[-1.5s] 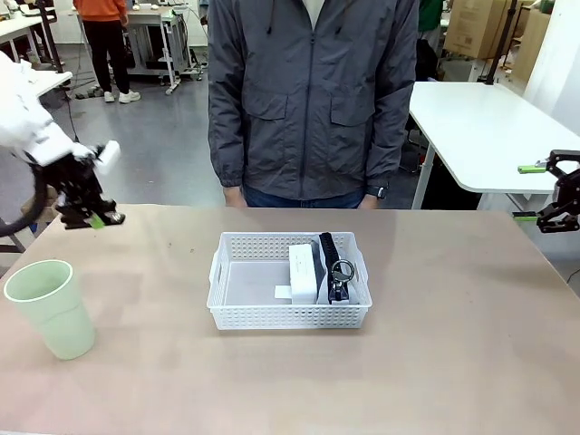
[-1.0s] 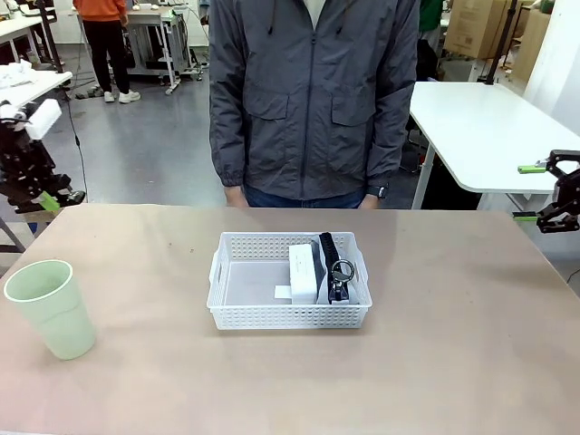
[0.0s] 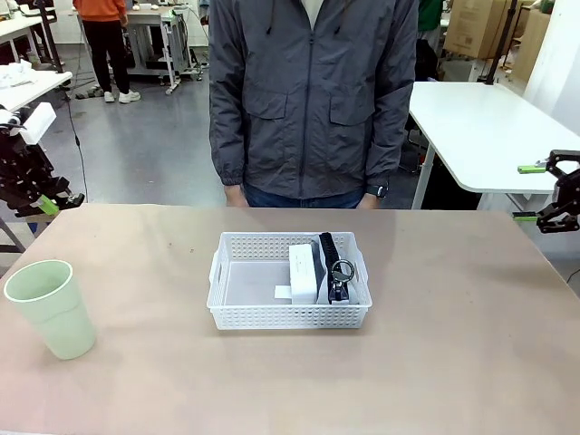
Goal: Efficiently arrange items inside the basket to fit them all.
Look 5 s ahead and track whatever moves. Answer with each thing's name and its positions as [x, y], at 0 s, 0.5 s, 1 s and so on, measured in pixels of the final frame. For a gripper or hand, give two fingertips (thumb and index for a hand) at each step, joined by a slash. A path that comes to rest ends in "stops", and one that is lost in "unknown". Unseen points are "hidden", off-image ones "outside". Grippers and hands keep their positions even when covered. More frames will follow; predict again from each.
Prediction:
black stapler: [50, 205] [137, 192] [224, 179] [248, 226] [249, 229] [262, 240] [266, 254] [263, 258] [256, 264] [254, 271] [253, 276]
robot's left gripper: [54, 211]/[62, 199] [107, 177]/[110, 167] [229, 182]/[231, 174] [259, 238]/[261, 231] [257, 238]/[260, 230] [267, 241]/[268, 234] [280, 263]/[275, 253] [276, 261]/[269, 252] [267, 269]/[260, 261] [267, 273]/[259, 266] [270, 274]/[257, 262]

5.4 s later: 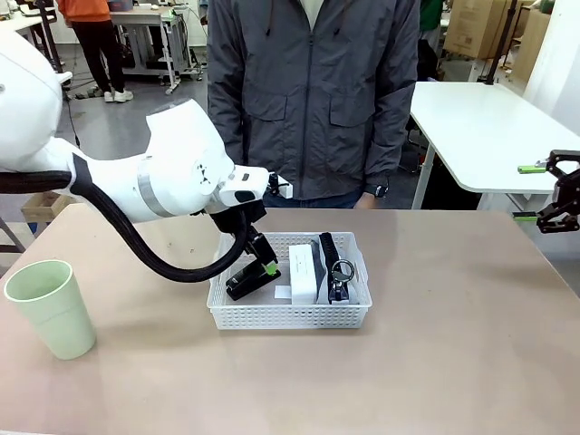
black stapler: [253, 276] [253, 276] [261, 277] [271, 279] [282, 280] stops
hand on the left: [249, 217]/[243, 230] [257, 191]/[260, 205] [258, 185]/[260, 196] [258, 184]/[256, 193] [257, 183]/[252, 189] [236, 203]/[230, 212] [219, 217]/[214, 230] [223, 217]/[218, 230] [231, 217]/[225, 229] [248, 217]/[242, 230] [254, 217]/[248, 230]
hand on the right: [351, 219]/[355, 232] [305, 175]/[305, 190] [301, 169]/[299, 184] [307, 172]/[303, 187] [313, 176]/[307, 190] [323, 201]/[323, 214] [333, 217]/[338, 230] [337, 218]/[341, 231] [343, 219]/[347, 232] [357, 221]/[362, 233] [362, 221]/[366, 234]
robot's left gripper: [271, 269]/[252, 250] [216, 212]/[202, 201] [30, 162]/[37, 186] outside outside outside outside outside outside outside outside

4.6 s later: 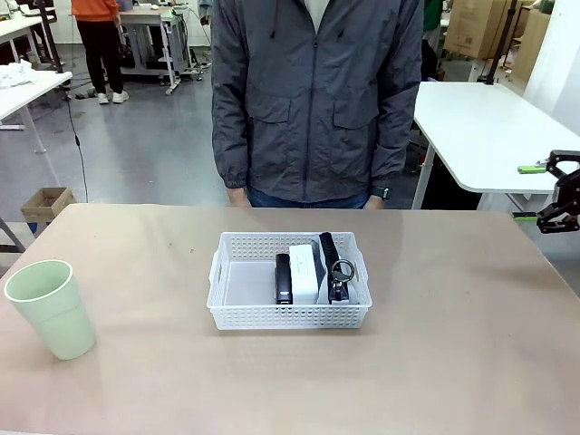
pale green plastic cup: [52, 308] [52, 308] [52, 308] [54, 307] [57, 307] [59, 308] [60, 310] [61, 312] [49, 289] [15, 230] [2, 222]
robot's left gripper: outside outside [8, 341]/[32, 301] [36, 346]/[59, 309] [46, 352]/[71, 314] [52, 350]/[83, 312] [52, 341]/[85, 302] [67, 335]/[87, 312] [55, 335]/[87, 300] [23, 252]/[33, 241] outside/[5, 210]

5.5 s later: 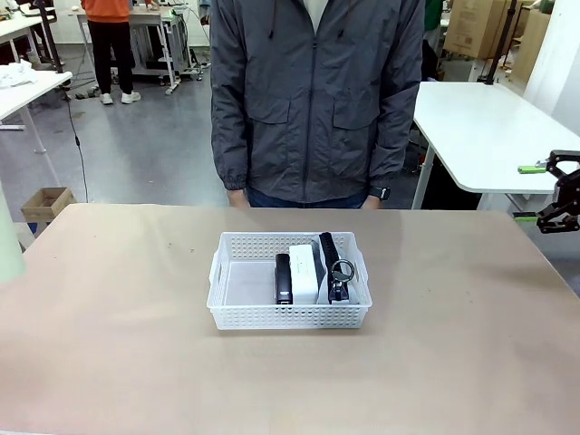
pale green plastic cup: [0, 218] [3, 193] [104, 183] [189, 206] [221, 247] [240, 248] [243, 266] [246, 273] [248, 279] stops
robot's left gripper: outside outside [85, 154]/[94, 180] [263, 203]/[231, 224] [249, 241]/[208, 247] [266, 241]/[226, 246] [267, 263]/[228, 266] [264, 269]/[225, 272] [271, 280]/[232, 281] stops

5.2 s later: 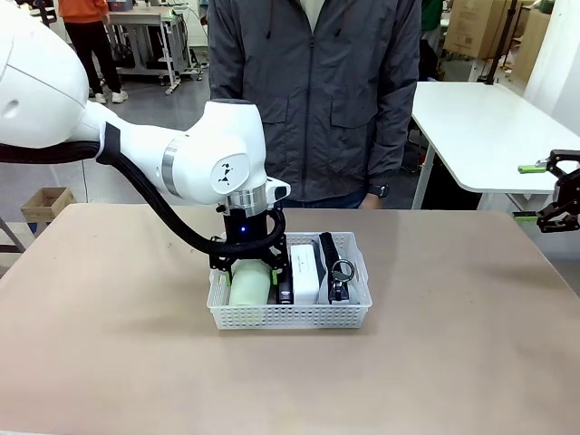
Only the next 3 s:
robot's left gripper: [273, 282]/[233, 282] [275, 276]/[231, 276] [257, 244]/[208, 249] [121, 167]/[104, 206] [11, 181]/[36, 226] stops

